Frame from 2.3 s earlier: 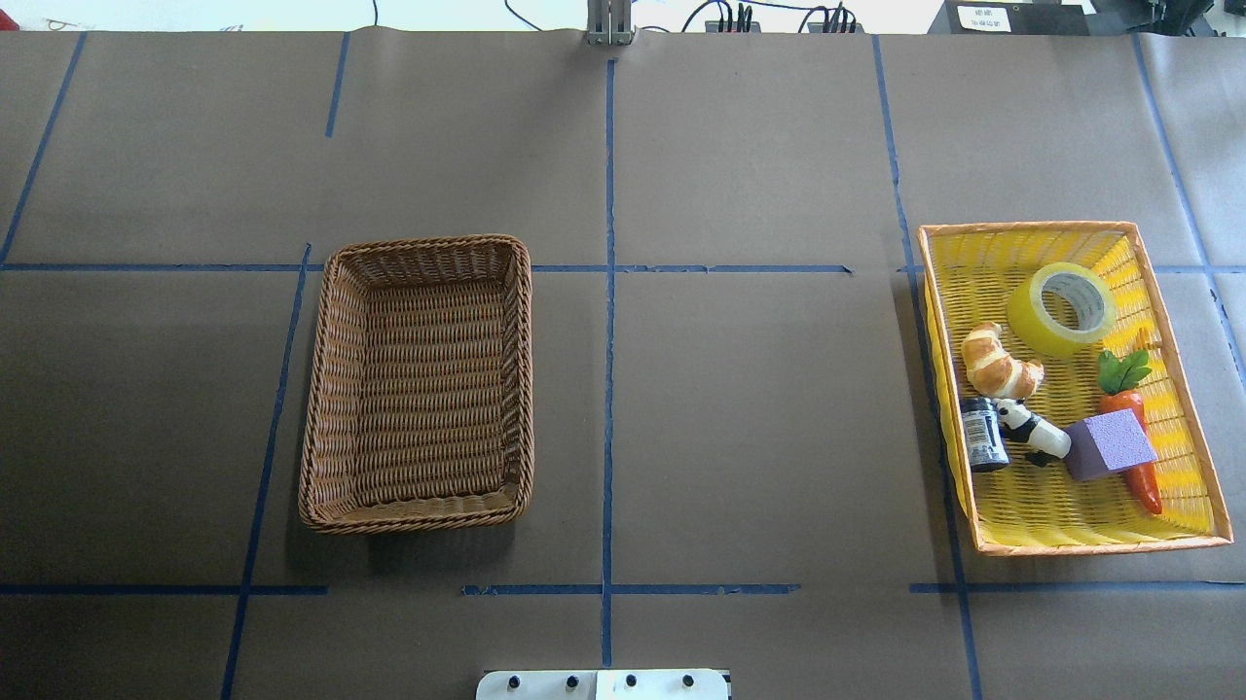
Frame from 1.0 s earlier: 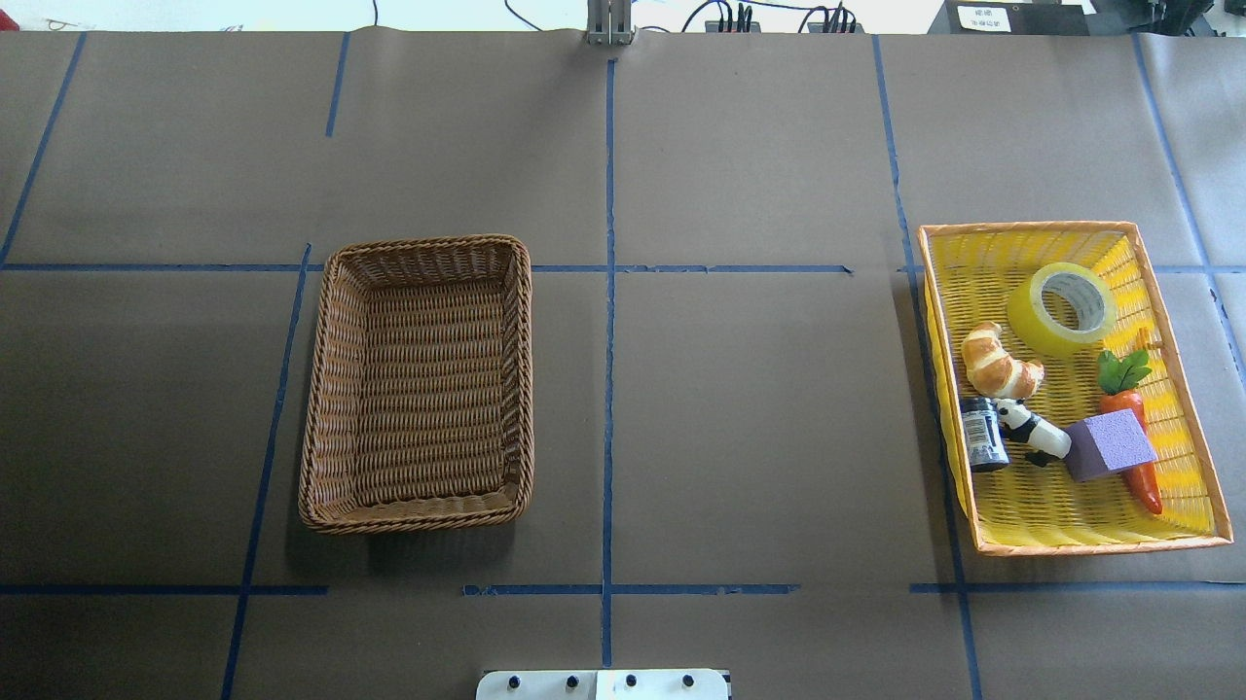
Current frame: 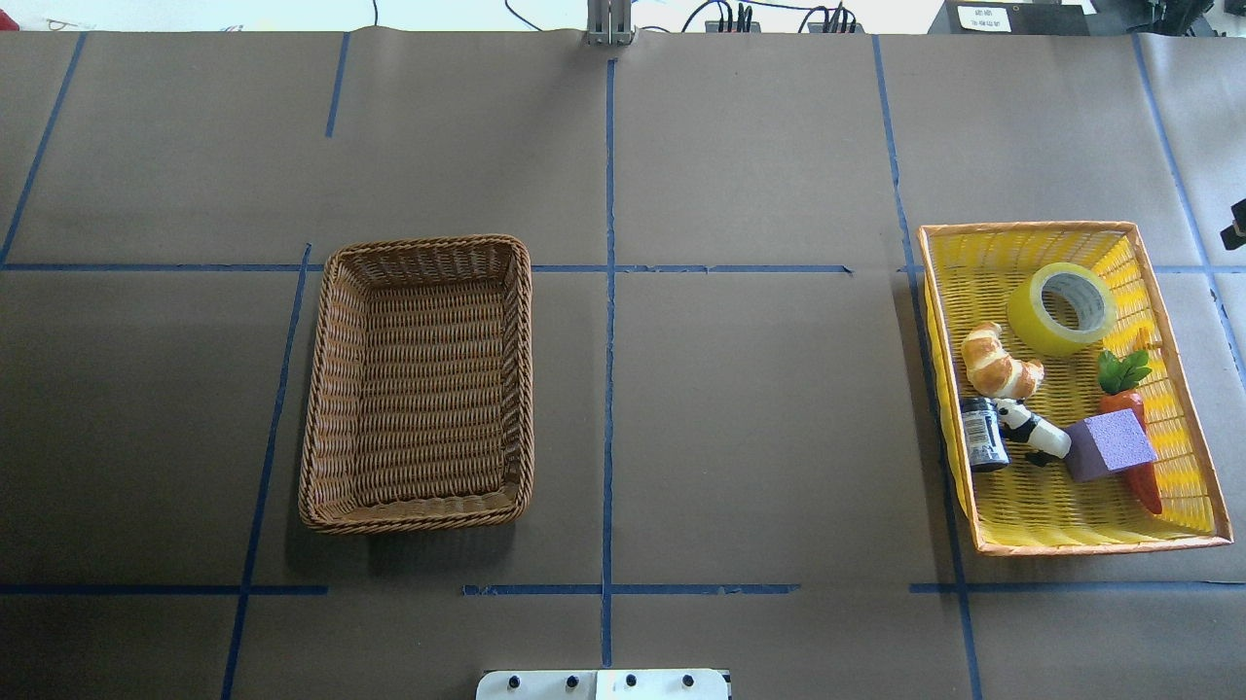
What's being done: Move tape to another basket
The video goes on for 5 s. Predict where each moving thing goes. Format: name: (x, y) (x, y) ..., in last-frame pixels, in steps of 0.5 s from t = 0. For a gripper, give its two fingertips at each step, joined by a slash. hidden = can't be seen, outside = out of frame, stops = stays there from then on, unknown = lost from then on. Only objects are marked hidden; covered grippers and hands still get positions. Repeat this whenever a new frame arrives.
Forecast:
yellow tape roll: (1061, 309) (1061, 309) (1061, 309) (1061, 309) (1061, 309) (1061, 306) (1062, 299) (1063, 292) (1048, 232) (981, 176) (869, 220)
robot's right gripper: (1233, 245)/outside (1160, 248)/(1238, 239) (1105, 258)/(1175, 258) (1081, 288)/(1148, 287) (1072, 307)/(1138, 306) (1061, 323)/(1123, 320) (1074, 325)/(1094, 324) (1083, 306)/(1096, 305) (1066, 244)/(1079, 245) (1000, 195)/(1013, 199) (891, 237)/(903, 244)

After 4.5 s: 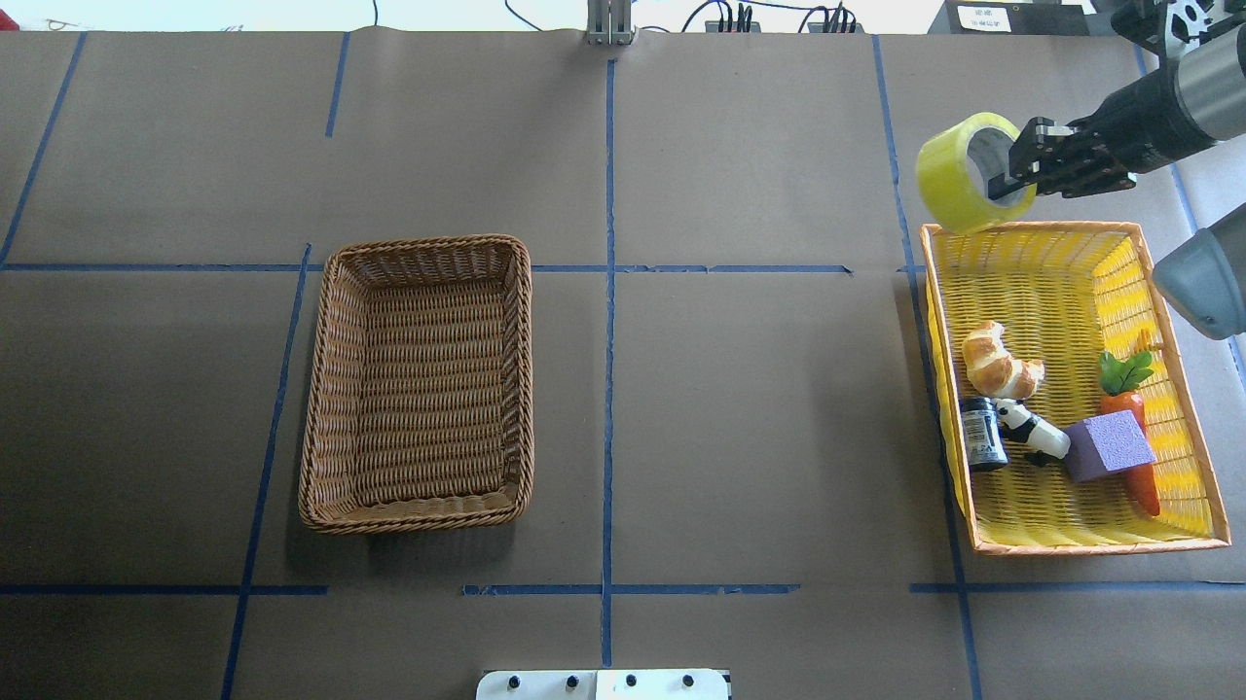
yellow tape roll: (975, 171) (860, 225) (766, 271) (723, 302) (682, 339) (647, 369) (618, 390) (585, 419) (558, 445) (546, 457) (539, 458)
robot's left gripper: outside outside (81, 310)/(131, 281) (171, 319)/(206, 271) (257, 319)/(268, 250) (357, 314)/(332, 215) (484, 386)/(454, 282) (514, 405)/(487, 301) (537, 426)/(513, 322) (546, 440)/(524, 336) (550, 440)/(531, 346)
robot's right gripper: (993, 195)/(1006, 200) (880, 243)/(893, 250) (769, 306)/(779, 316) (733, 327)/(741, 338) (678, 369)/(683, 380) (645, 395)/(649, 406) (619, 411)/(624, 422) (580, 449)/(586, 460) (562, 469)/(568, 479) (548, 481)/(555, 491) (540, 486)/(547, 497)

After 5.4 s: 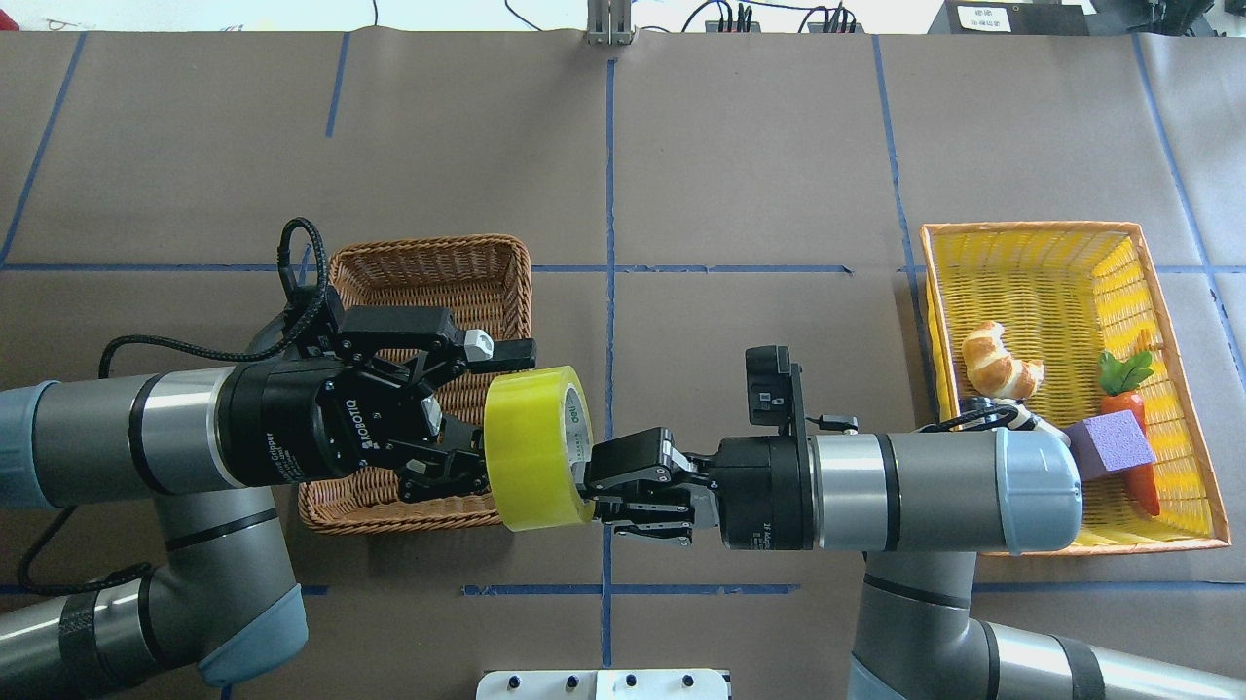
yellow tape roll: (539, 447) (534, 452) (470, 412) (438, 387) (422, 372) (409, 363) (414, 379) (428, 389) stops
robot's left gripper: (552, 434)/(536, 355) (552, 402)/(551, 396) (492, 370)/(492, 369) (458, 324)/(458, 323) (465, 333)/(465, 332) (449, 343)/(450, 342) (454, 373)/(454, 373) (445, 385)/(457, 384) (395, 367)/(464, 359) (276, 297)/(352, 288) (64, 255)/(140, 261)
robot's right gripper: (538, 486)/(547, 500) (542, 466)/(572, 515) (546, 462)/(577, 512) (589, 370)/(628, 421) (665, 273)/(719, 308) (745, 248)/(812, 265) (812, 230)/(885, 235) (864, 212)/(939, 210) (939, 192)/(1015, 184) (1126, 217)/(1201, 197) outside

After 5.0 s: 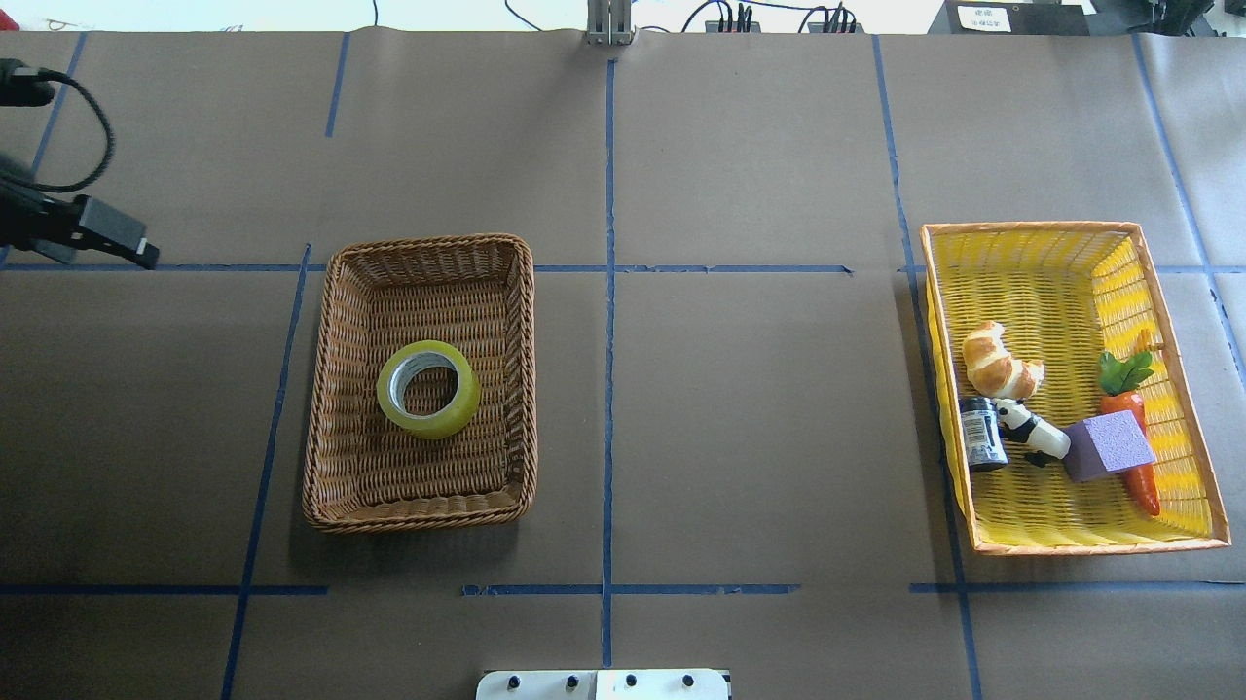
robot's left gripper: (80, 256)/(156, 261) outside outside outside outside outside stops

